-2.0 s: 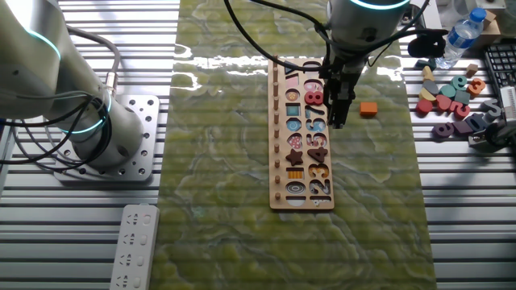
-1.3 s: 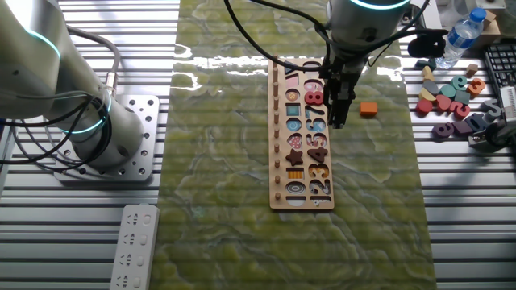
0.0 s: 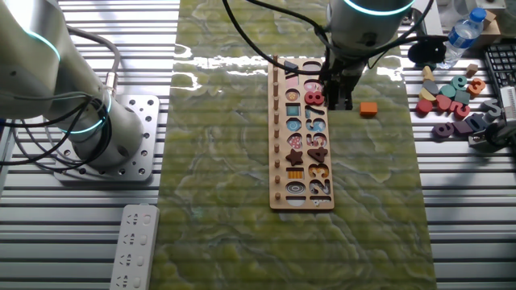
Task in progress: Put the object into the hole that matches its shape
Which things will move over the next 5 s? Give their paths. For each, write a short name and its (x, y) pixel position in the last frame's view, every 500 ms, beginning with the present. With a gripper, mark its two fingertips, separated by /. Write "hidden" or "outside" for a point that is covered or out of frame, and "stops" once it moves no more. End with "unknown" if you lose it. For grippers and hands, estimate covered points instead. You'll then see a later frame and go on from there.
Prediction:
gripper: (327, 101)/(328, 107) (327, 104)/(327, 104) (347, 98)/(347, 98) (364, 104)/(364, 104) (372, 103)/(372, 103) (371, 101)/(371, 101) (371, 100)/(371, 100) (371, 100)/(371, 100) (370, 96)/(371, 106) (370, 97)/(371, 112) (369, 100)/(370, 114)

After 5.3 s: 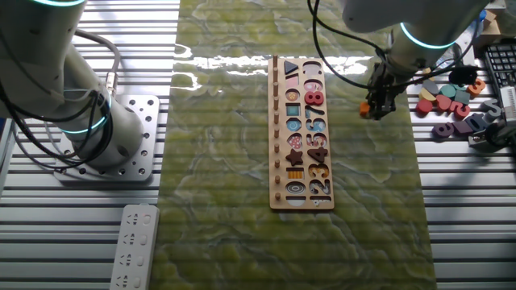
orange rectangular block: (368, 108) (368, 108) (369, 110) (367, 121) (346, 139) (324, 153) (320, 158) (319, 159) (317, 161) (314, 162) (313, 168)
gripper: (369, 101)/(369, 115) (368, 102)/(369, 116) (368, 107)/(369, 116) (369, 118)/(371, 126) (345, 137)/(347, 147) (323, 148)/(325, 158) (320, 155)/(322, 164) (319, 154)/(321, 164) (320, 155)/(322, 164) (315, 157)/(317, 166) (312, 162)/(314, 172)

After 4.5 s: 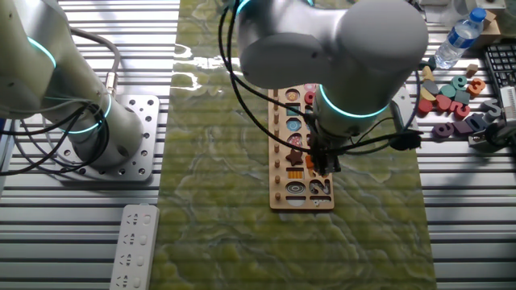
orange rectangular block: (314, 162) (313, 168) (306, 170) (301, 172) (298, 172) stops
gripper: (315, 157)/(317, 166) (312, 162)/(314, 172) (304, 164)/(306, 174) (301, 166)/(303, 176) (299, 167)/(300, 176) stops

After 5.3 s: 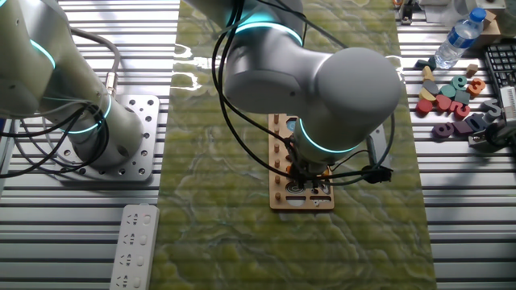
gripper: (295, 168)/(296, 178) (295, 168)/(296, 177) (295, 168)/(296, 178) (295, 169)/(296, 178) (295, 169)/(296, 178) (295, 169)/(296, 178) (295, 168)/(296, 180) (296, 165)/(298, 181) (312, 160)/(315, 176) (333, 153)/(333, 155) (354, 126)/(354, 126)

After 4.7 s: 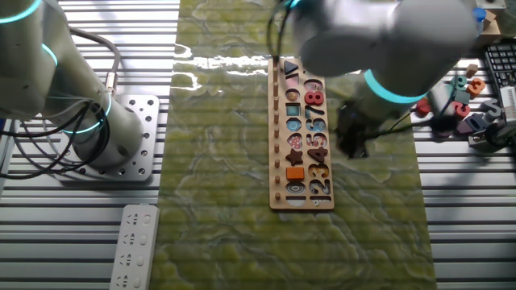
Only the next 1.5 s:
gripper: (344, 144)/(344, 144) (356, 116)/(356, 116) (355, 103)/(355, 103) (353, 98)/(353, 98)

